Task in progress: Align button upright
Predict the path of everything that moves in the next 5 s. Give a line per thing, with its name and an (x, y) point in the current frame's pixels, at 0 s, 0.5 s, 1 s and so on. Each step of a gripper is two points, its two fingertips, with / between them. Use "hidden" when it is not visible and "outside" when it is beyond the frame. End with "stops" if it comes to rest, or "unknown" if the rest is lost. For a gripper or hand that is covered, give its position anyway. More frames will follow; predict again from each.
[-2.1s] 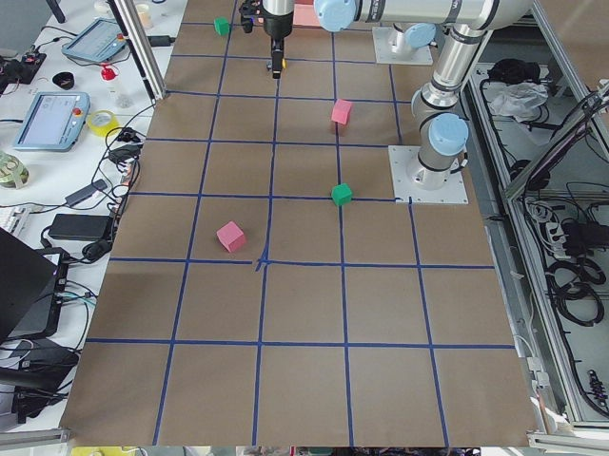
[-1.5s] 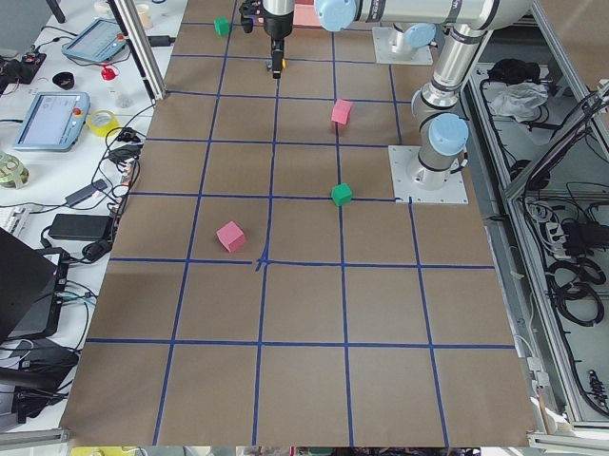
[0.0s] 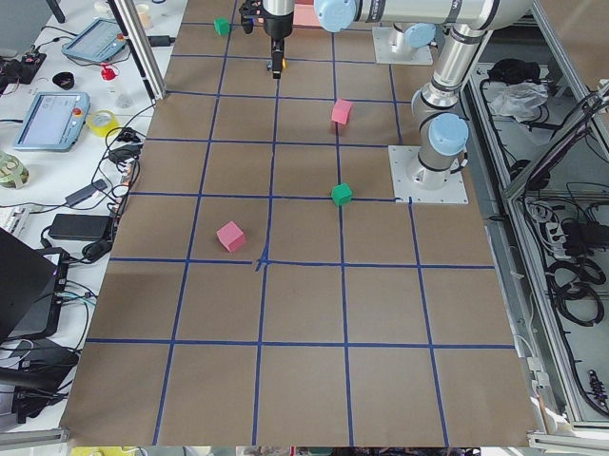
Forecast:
robot's right gripper: outside outside (279, 5)/outside (266, 40)/(268, 28) (267, 63)/(266, 50) (270, 70)/(269, 58) (270, 73)/(269, 62) (272, 73)/(270, 63) (273, 72)/(272, 66) (269, 65)/(268, 60) (261, 27)/(262, 22)

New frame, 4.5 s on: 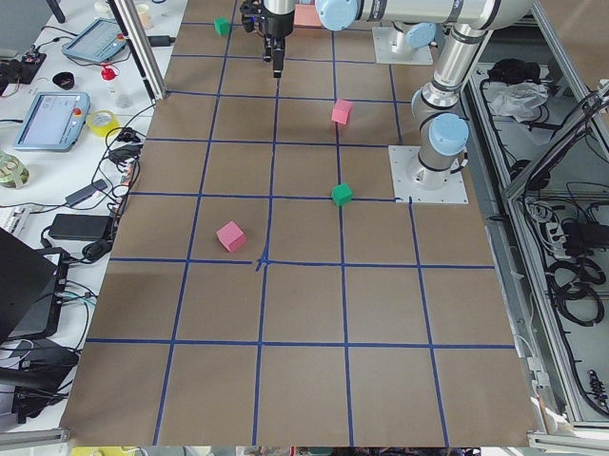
robot's right gripper: (269, 65)/(268, 59) (261, 26)/(262, 21) outside outside outside outside (284, 1)/outside (286, 7)/(286, 2) (286, 8)/(287, 3) (285, 1)/outside outside

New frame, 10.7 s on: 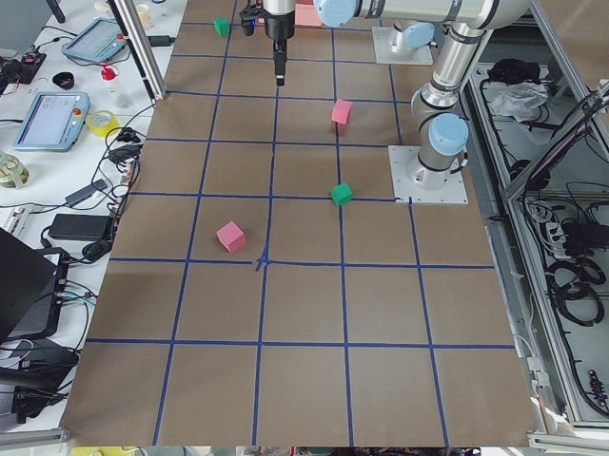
robot's left gripper: (281, 86)/(281, 69) (279, 74)/(279, 55) (283, 69)/(282, 48) (283, 74)/(282, 53) (282, 78)/(280, 57) (292, 82)/(289, 62) (298, 82)/(296, 64) (301, 82)/(298, 65) (299, 81)/(296, 64) (297, 85)/(294, 67) (297, 79)/(295, 61)

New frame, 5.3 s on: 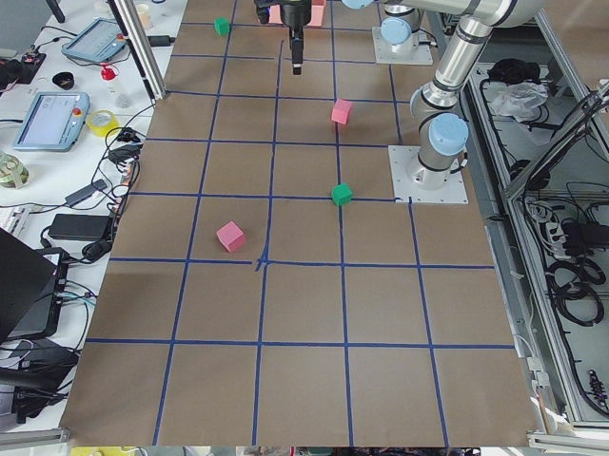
robot's left gripper: (297, 76)/(296, 57) (296, 76)/(294, 57) (297, 78)/(295, 59) (296, 78)/(295, 59) (293, 80)/(291, 61) (276, 79)/(276, 59) (271, 76)/(272, 56) stops
robot's right gripper: outside outside (281, 2)/outside (280, 4)/outside (280, 6)/outside (280, 7)/outside (280, 9)/outside (280, 10)/outside (282, 10)/(284, 0) (285, 13)/(287, 3) (287, 13)/(290, 3)

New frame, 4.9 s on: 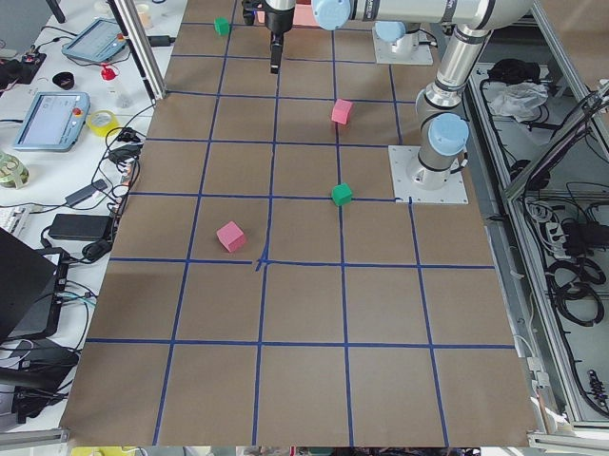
robot's right gripper: (287, 13)/(289, 3) (290, 13)/(292, 3) (292, 14)/(295, 4) (292, 13)/(294, 4) (288, 13)/(291, 3) (288, 15)/(290, 6) (288, 13)/(289, 8) (287, 1)/outside outside outside (263, 27)/(263, 21)

